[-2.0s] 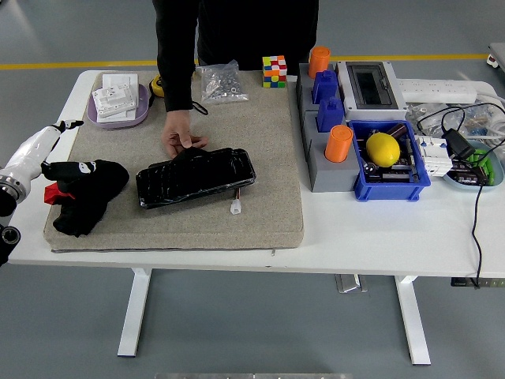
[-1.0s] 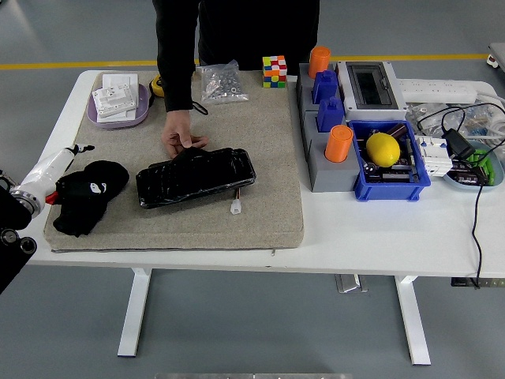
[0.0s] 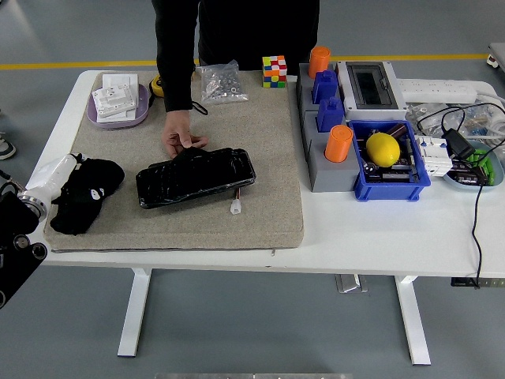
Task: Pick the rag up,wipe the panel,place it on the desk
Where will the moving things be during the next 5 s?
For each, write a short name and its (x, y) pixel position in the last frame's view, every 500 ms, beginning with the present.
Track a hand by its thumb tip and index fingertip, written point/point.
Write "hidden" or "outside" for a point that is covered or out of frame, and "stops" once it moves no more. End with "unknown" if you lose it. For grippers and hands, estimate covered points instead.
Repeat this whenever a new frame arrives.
black rag with red patch: (84, 194) (84, 189) (96, 181) (117, 181) (141, 184) (164, 181) (189, 181) (212, 184) (227, 186) (226, 186) (213, 182)
left robot hand: (111, 187)/(92, 163) (110, 180)/(91, 159) (121, 171)/(101, 150) (141, 172)/(123, 149) (166, 176)/(150, 152) (191, 174)/(177, 149) (217, 175)/(206, 149) (240, 181)/(232, 153) (255, 184)/(248, 156) (254, 183)/(248, 156) (241, 178)/(232, 152)

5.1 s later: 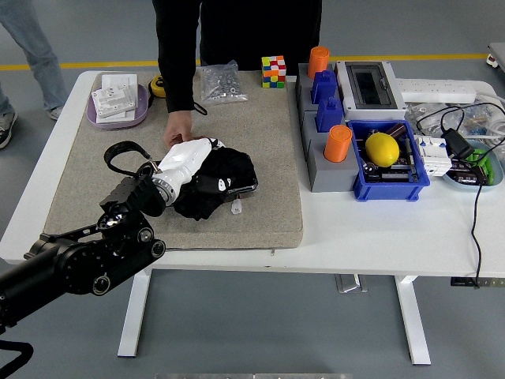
black rag with red patch: (210, 181) (189, 177) (162, 174) (140, 173) (135, 173) (158, 172) (182, 172) (204, 176) (225, 184) (223, 184) (196, 178)
left robot hand: (238, 177)/(229, 151) (217, 173)/(207, 147) (188, 167)/(175, 143) (166, 166)/(150, 141) (161, 165)/(145, 141) (184, 166)/(170, 141) (208, 166)/(197, 141) (232, 173)/(223, 146) (254, 184)/(248, 157) (251, 183)/(244, 156) (223, 175)/(214, 148)

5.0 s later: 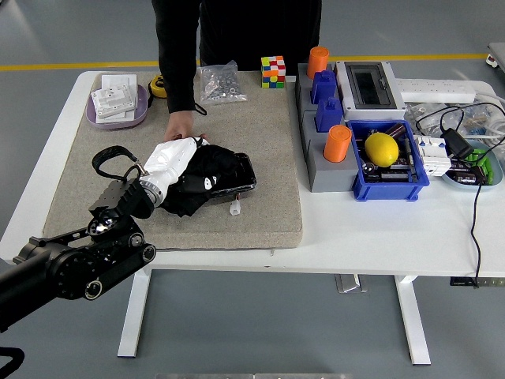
black rag with red patch: (196, 178) (165, 175) (135, 178) (131, 179) (154, 176) (188, 176) (218, 180) (228, 183) (216, 180) (190, 174) (166, 171)
left robot hand: (223, 175)/(214, 148) (191, 169)/(178, 144) (160, 173)/(145, 147) (156, 173)/(141, 148) (179, 171)/(166, 145) (215, 173)/(204, 146) (246, 180)/(239, 152) (256, 184)/(251, 155) (243, 180)/(236, 151) (216, 171)/(207, 144) (192, 165)/(180, 139)

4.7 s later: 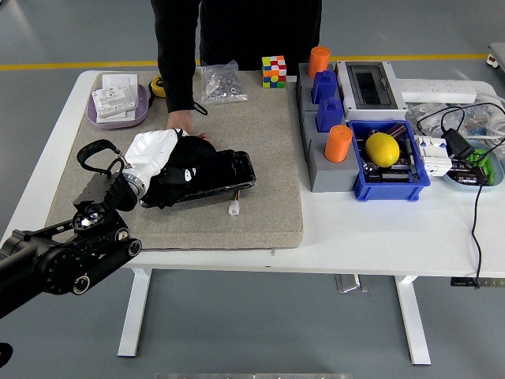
black rag with red patch: (178, 171) (159, 171) (135, 169) (111, 170) (96, 179) (88, 186) stops
left robot hand: (204, 167)/(193, 140) (184, 165)/(172, 138) (161, 163)/(146, 137) (137, 164)/(120, 139) (123, 172)/(103, 149) (116, 179)/(94, 157) (116, 178)/(92, 154) (116, 170)/(88, 145) (117, 151)/(89, 133) (122, 139)/(94, 121) (125, 137)/(97, 118)

